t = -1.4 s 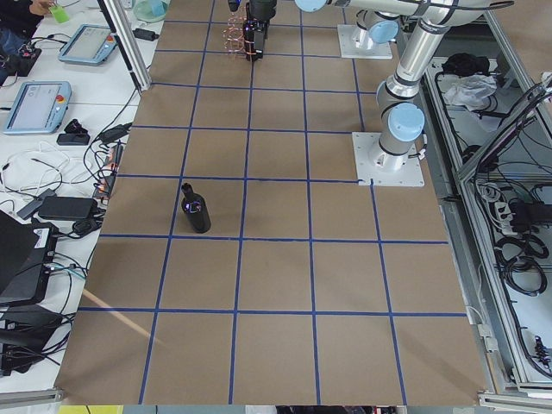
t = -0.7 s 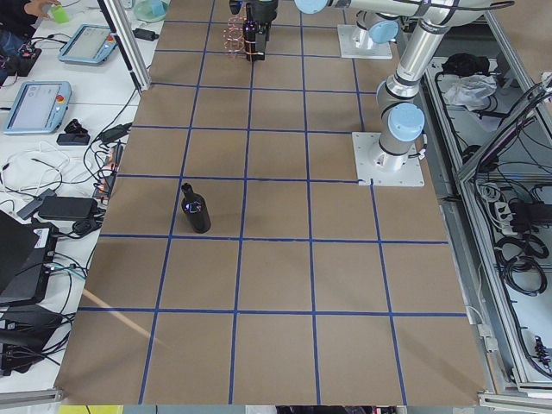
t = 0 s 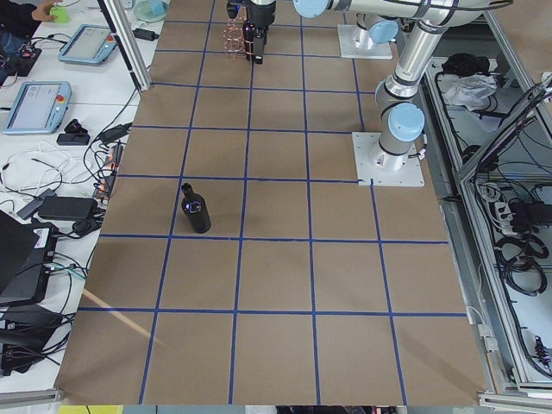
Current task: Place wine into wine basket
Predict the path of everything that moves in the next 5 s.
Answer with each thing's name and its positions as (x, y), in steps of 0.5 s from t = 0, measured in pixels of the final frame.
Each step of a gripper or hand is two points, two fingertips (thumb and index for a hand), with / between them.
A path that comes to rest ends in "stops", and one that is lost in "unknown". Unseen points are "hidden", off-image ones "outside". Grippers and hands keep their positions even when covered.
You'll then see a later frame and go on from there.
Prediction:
dark wine bottle: (196, 210) (196, 210) (196, 210) (196, 210) (196, 210) (196, 210) (196, 210) (196, 210) (196, 210) (196, 210) (199, 193)
person's hand: (53, 18)/(60, 3) (53, 18)/(60, 4) (52, 19)/(60, 5) (51, 19)/(60, 5) (52, 17)/(60, 4) (52, 16)/(58, 3) (47, 16)/(54, 4) (49, 16)/(59, 5) (49, 18)/(60, 9) (42, 25)/(50, 22) (42, 23)/(49, 22)
robot's left gripper: (260, 64)/(263, 46) (254, 72)/(258, 54) (238, 101)/(243, 80) (217, 137)/(224, 114) (200, 171)/(207, 147) (183, 192)/(190, 168) (175, 202)/(183, 178) (178, 202)/(185, 180) (184, 199)/(191, 179) (187, 200)/(193, 182) (190, 197)/(193, 188)

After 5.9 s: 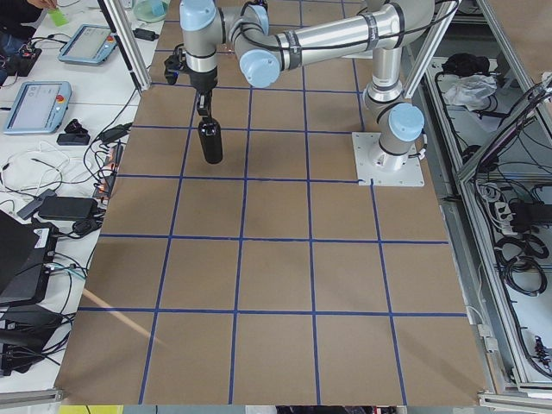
dark wine bottle: (210, 138) (234, 118) (258, 98) (266, 97) (269, 100) (273, 103) stops
robot's left gripper: (207, 120)/(208, 113) (237, 81)/(237, 75) (261, 74)/(261, 68) (272, 83)/(271, 77) (274, 85)/(273, 79) (274, 86)/(273, 78) (268, 75)/(266, 59) (253, 65)/(249, 47) (242, 92)/(240, 72) (241, 114)/(239, 93) (241, 124)/(238, 103)
robot's right gripper: outside outside outside outside outside outside outside outside outside (278, 10)/outside (274, 39)/(277, 27)

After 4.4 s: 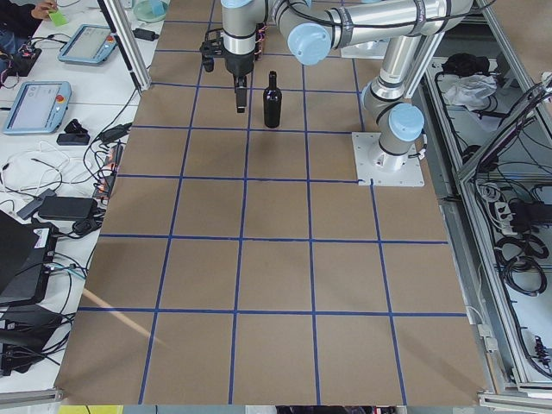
dark wine bottle: (273, 103) (273, 103) (273, 103) (273, 103) (273, 103) (273, 103) (273, 103) (273, 103) (273, 95) (273, 79) (274, 62)
robot's left gripper: (241, 111)/(239, 90) (240, 124)/(237, 102) (248, 130)/(244, 108) (250, 132)/(245, 111) (251, 133)/(246, 111) (252, 133)/(247, 112) (252, 133)/(247, 112) (254, 134)/(248, 113) (253, 134)/(248, 113) (254, 133)/(249, 112) (259, 134)/(254, 114)
robot's right gripper: (278, 8)/outside (275, 33)/(277, 20) (275, 63)/(280, 50) (274, 73)/(279, 59) (270, 81)/(275, 66) (267, 84)/(272, 70) (268, 85)/(273, 71) (269, 85)/(273, 75) (270, 86)/(273, 77) (271, 86)/(273, 81) (270, 61)/(272, 56)

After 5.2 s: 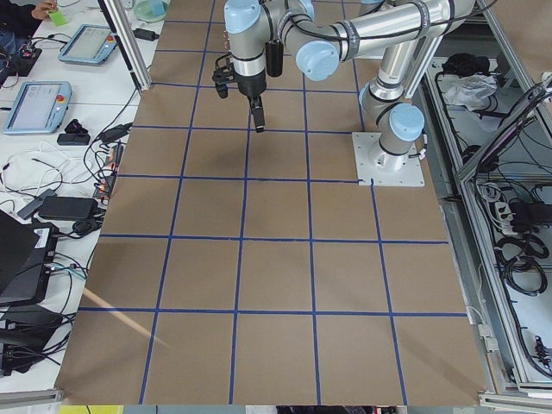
robot's left gripper: (260, 132)/(255, 112) (255, 110)/(253, 91) (257, 103)/(256, 84) (257, 94)/(257, 74) (261, 84)/(263, 65) (266, 84)/(267, 65) stops
robot's right gripper: (272, 28)/(273, 23) outside outside outside outside outside outside outside outside outside (255, 2)/outside

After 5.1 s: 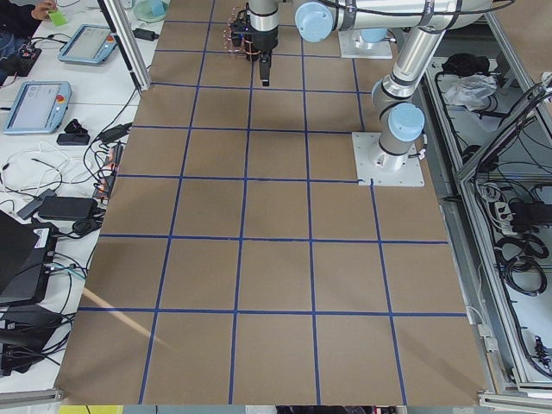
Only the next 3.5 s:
robot's right gripper: (256, 2)/outside outside outside outside outside stops

